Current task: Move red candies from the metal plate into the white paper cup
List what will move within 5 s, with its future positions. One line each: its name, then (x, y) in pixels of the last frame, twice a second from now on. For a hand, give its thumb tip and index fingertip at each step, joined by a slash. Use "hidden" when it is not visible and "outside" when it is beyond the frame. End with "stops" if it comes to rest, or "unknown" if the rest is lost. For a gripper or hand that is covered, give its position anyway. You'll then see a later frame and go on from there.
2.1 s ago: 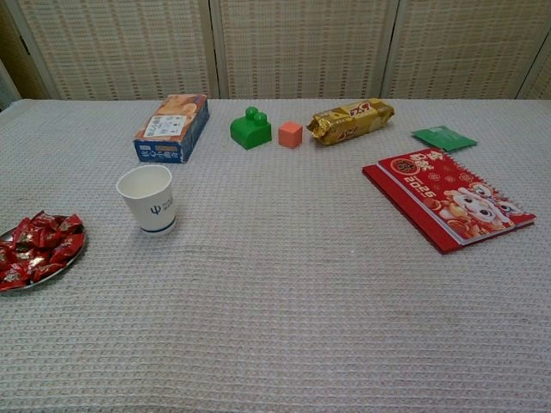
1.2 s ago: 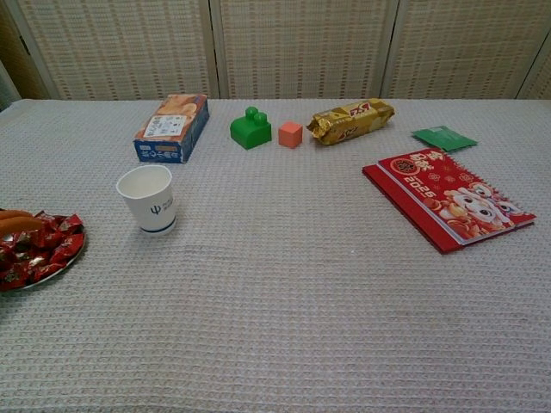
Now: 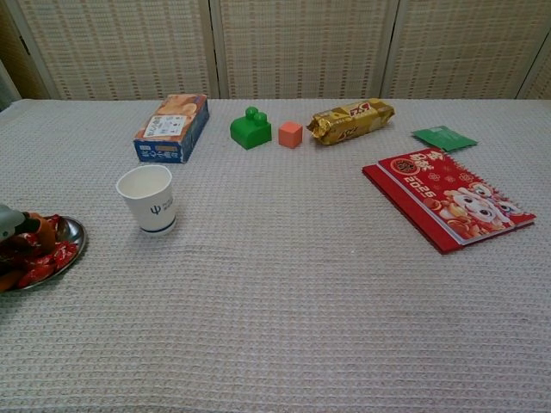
red wrapped candy: (19, 243) (14, 242) (12, 239) (10, 235) (9, 231) hidden hidden (151, 161) hidden hidden hidden
left robot hand: (21, 273)/(49, 250) (24, 269)/(39, 250) (29, 257)/(36, 246) (33, 245)/(38, 238) (39, 237)/(39, 232) (42, 217)/(42, 212) (123, 152)/(123, 147) (178, 162)/(179, 158) (171, 170)/(192, 139) (100, 207)/(141, 149) (15, 257)/(62, 190)

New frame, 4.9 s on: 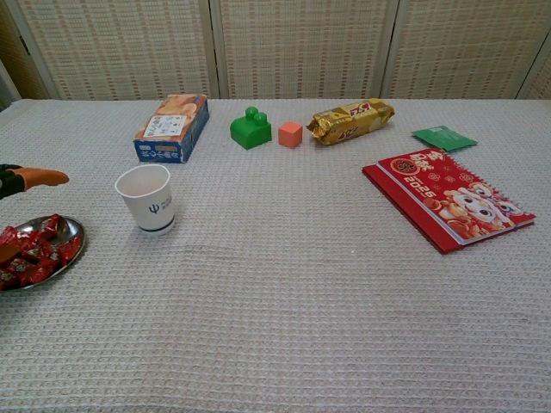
metal plate: (30, 253) (30, 253) (31, 251) (34, 246) (26, 248) (20, 247) stops
red wrapped candy: (7, 256) (7, 256) (6, 261) (4, 269) hidden hidden hidden hidden hidden hidden (148, 176)
red wrapped candy: (5, 280) (5, 280) (9, 279) (1, 295) (24, 292) (25, 292) (22, 299) stops
red wrapped candy: (22, 269) (22, 269) (27, 270) (25, 272) (10, 274) (3, 275) (31, 290) (46, 297) stops
left robot hand: (20, 249)/(68, 179) (2, 278)/(44, 220) (0, 284)/(29, 247) (2, 281)/(17, 265) (0, 285)/(3, 275) (0, 282)/(2, 272) (0, 275)/(2, 265) (12, 248)/(10, 240) (60, 208)/(54, 202) (162, 163)/(159, 159) (158, 176)/(155, 171)

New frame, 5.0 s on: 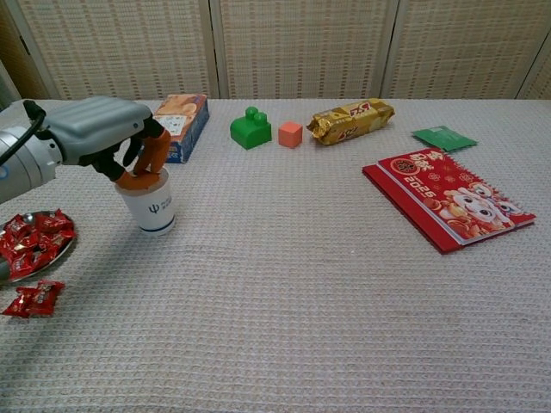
red wrapped candy: (21, 302) (21, 302) (21, 302) (21, 302) (21, 302) (21, 302) (15, 304) (4, 309) (2, 304) (20, 263) (124, 175)
red wrapped candy: (46, 297) (46, 297) (46, 297) (46, 297) (46, 297) (46, 297) (38, 303) (21, 311) (12, 306) (37, 264) (143, 177)
left robot hand: (158, 176)/(155, 171) (149, 180)/(151, 167) (123, 192)/(164, 124) (8, 254)/(42, 182) (0, 314)/(10, 253) (0, 320)/(45, 260) (10, 327)/(47, 291) (3, 326)/(30, 303) (3, 311)/(15, 299) (26, 272)/(33, 257) (136, 183)/(139, 176)

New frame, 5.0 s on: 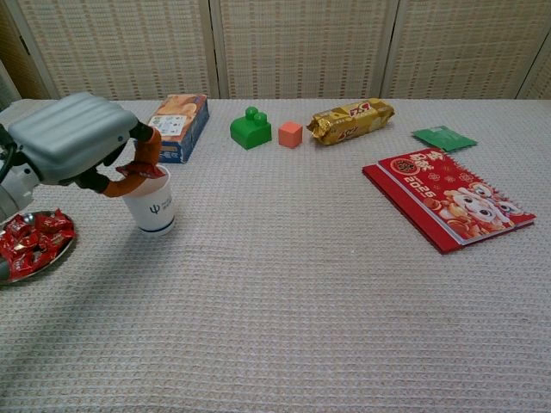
red wrapped candy: (151, 171) (175, 170) (204, 198) stops
left robot hand: (144, 176)/(146, 170) (148, 176)/(163, 165) (159, 179)/(186, 155) (189, 194)/(228, 146) (129, 231)/(174, 175) (0, 275)/(43, 220) outside outside outside (0, 327)/(21, 282) outside

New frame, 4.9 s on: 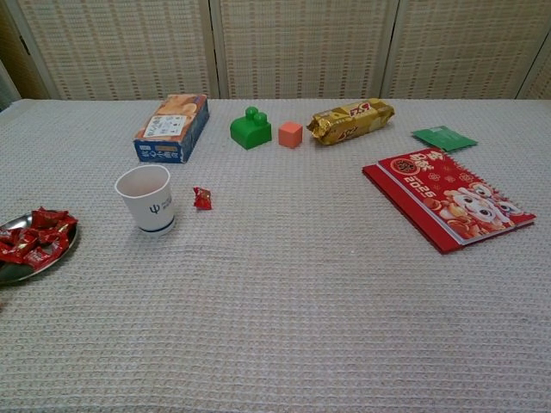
red wrapped candy: hidden hidden hidden hidden hidden (89, 190) (137, 179) hidden hidden hidden hidden
left robot hand: outside (0, 301)/(5, 278) (0, 327)/(3, 293) outside outside (92, 198)/(99, 185) (134, 184)/(152, 161) (121, 183)/(151, 139) (23, 240)/(45, 177) outside outside

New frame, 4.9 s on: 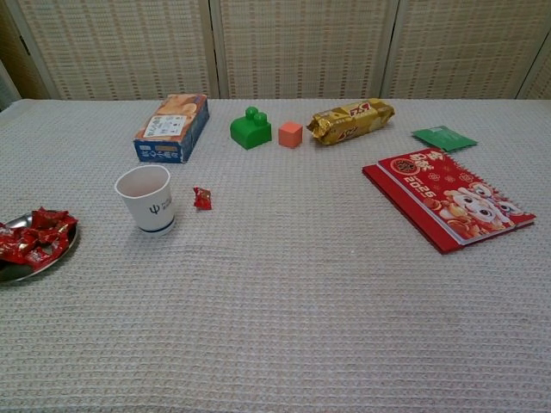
metal plate: (23, 247) (23, 247) (27, 245) (40, 240) (47, 237) stops
left robot hand: outside outside outside (0, 280)/(16, 235) outside outside outside outside outside outside (109, 170)/(117, 158)

